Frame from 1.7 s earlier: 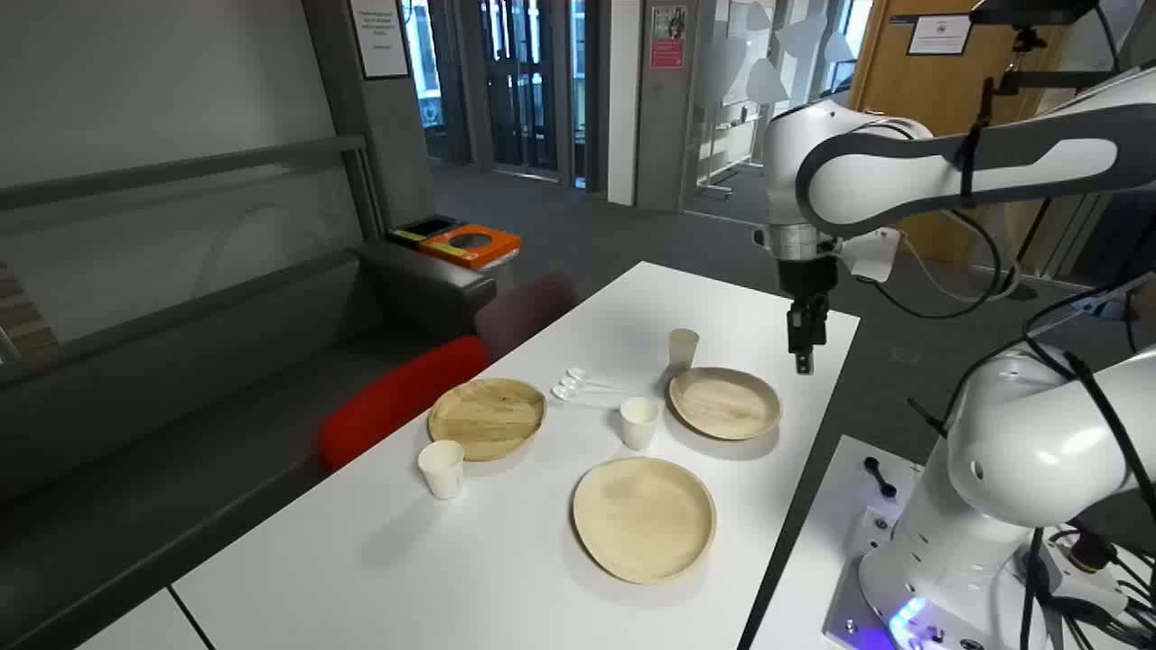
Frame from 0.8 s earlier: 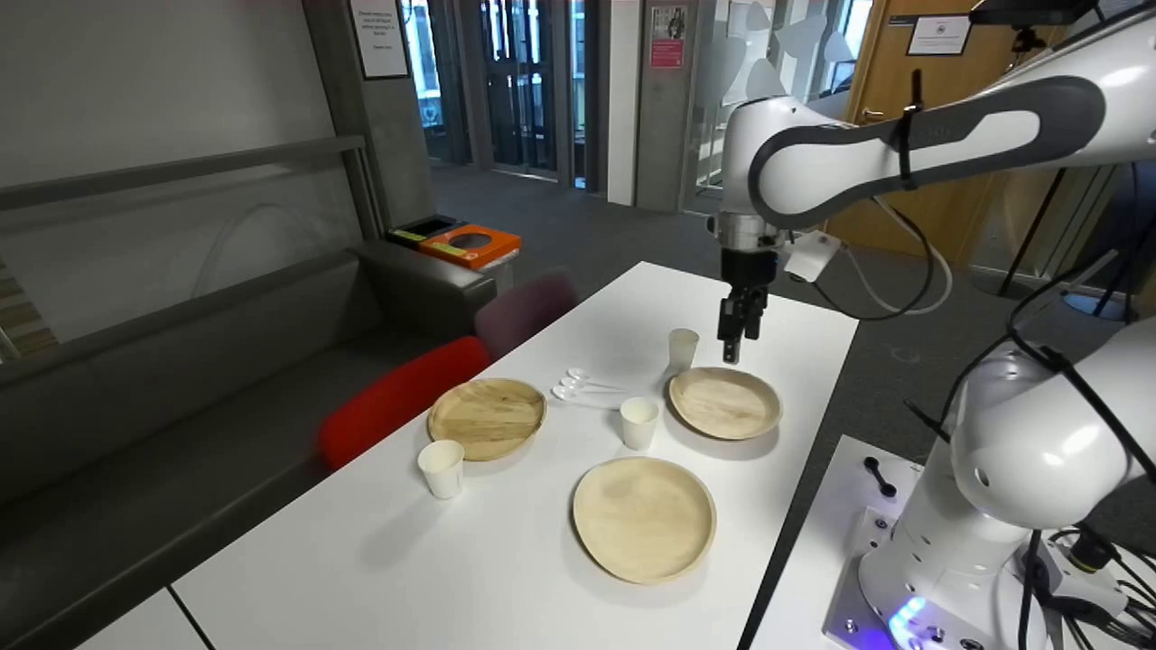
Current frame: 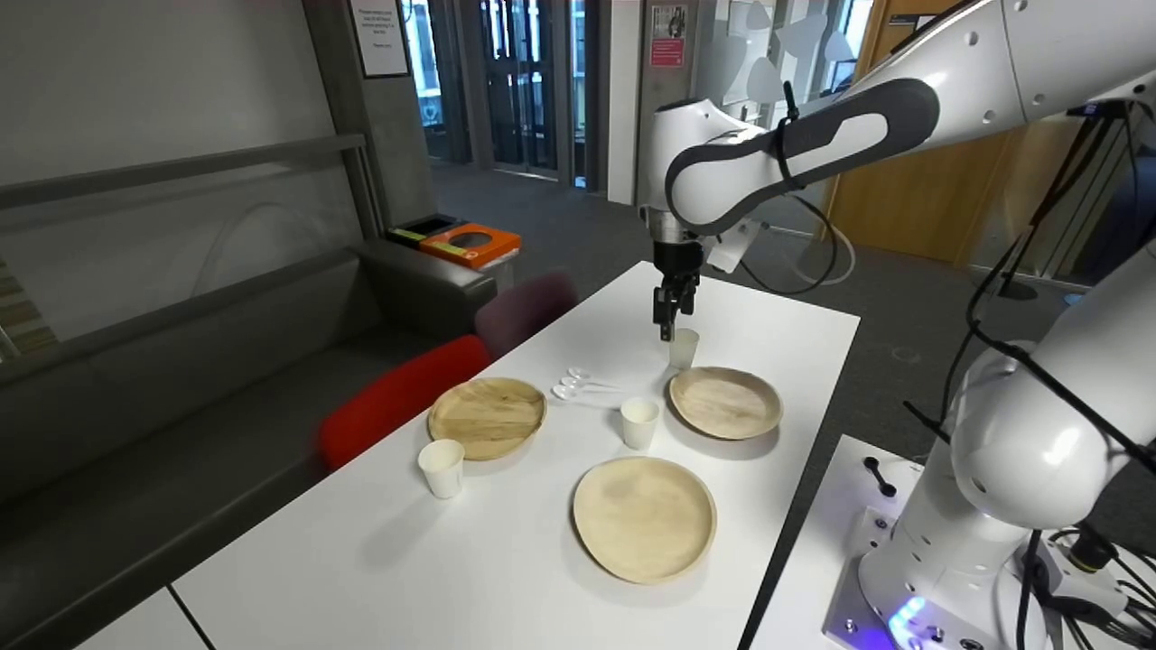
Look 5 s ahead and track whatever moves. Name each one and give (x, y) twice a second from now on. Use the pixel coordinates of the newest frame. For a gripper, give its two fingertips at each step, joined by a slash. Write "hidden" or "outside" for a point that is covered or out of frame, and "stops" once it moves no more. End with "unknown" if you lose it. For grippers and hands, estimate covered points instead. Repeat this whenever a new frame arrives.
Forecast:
gripper: (685, 314)/(667, 340) (685, 313)/(667, 339) (663, 286)/(640, 306) (625, 288)/(599, 307) (601, 315)/(575, 335) (594, 319)/(568, 338) (595, 329)/(570, 349) (600, 370)/(577, 392) (593, 381)/(573, 404) (596, 381)/(578, 404) (600, 380)/(584, 402)

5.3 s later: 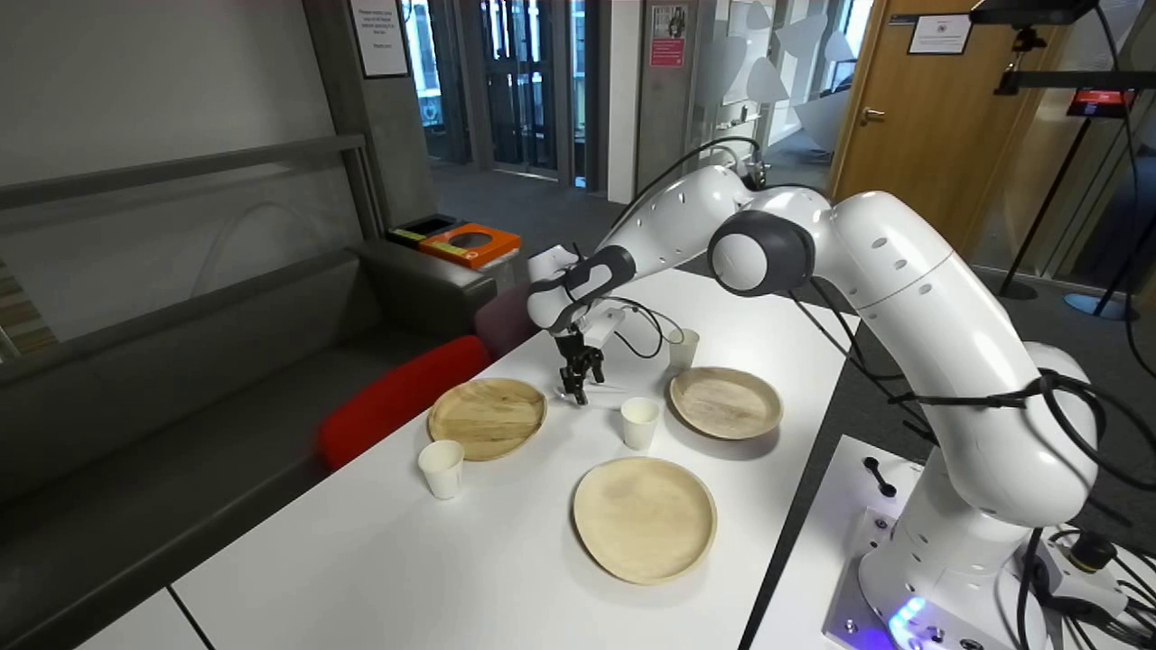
white plastic spoon: (583, 399) (583, 399) (583, 399) (583, 399) (584, 399) (582, 396) (587, 399) (589, 392) (590, 376) (590, 369) (610, 397)
gripper: (601, 382)/(586, 403) (600, 383)/(584, 404) (599, 388)/(585, 409) (597, 397)/(591, 407) (595, 401)/(593, 402) (586, 394)/(585, 396) (597, 401)/(596, 403) (600, 397)/(598, 399) (596, 376)/(595, 379) (599, 372)/(598, 375) (618, 395)/(617, 398)

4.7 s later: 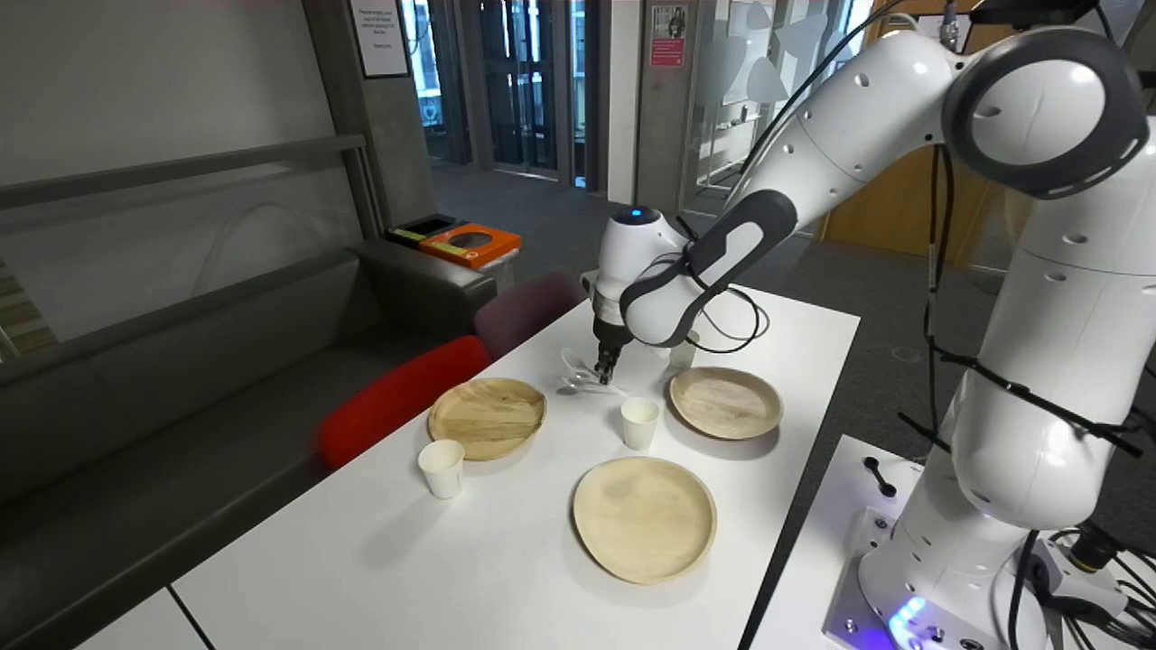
white plastic spoon: (594, 376) (623, 416) (631, 443) (638, 473) (645, 504) (645, 508) stops
gripper: (604, 379)/(603, 382) (639, 418)/(639, 421) (655, 442)/(654, 445) (632, 474)/(630, 477) (653, 502)/(650, 504) (653, 508)/(651, 510) (657, 503)/(638, 522) (658, 492)/(626, 524) (654, 502)/(635, 522) stops

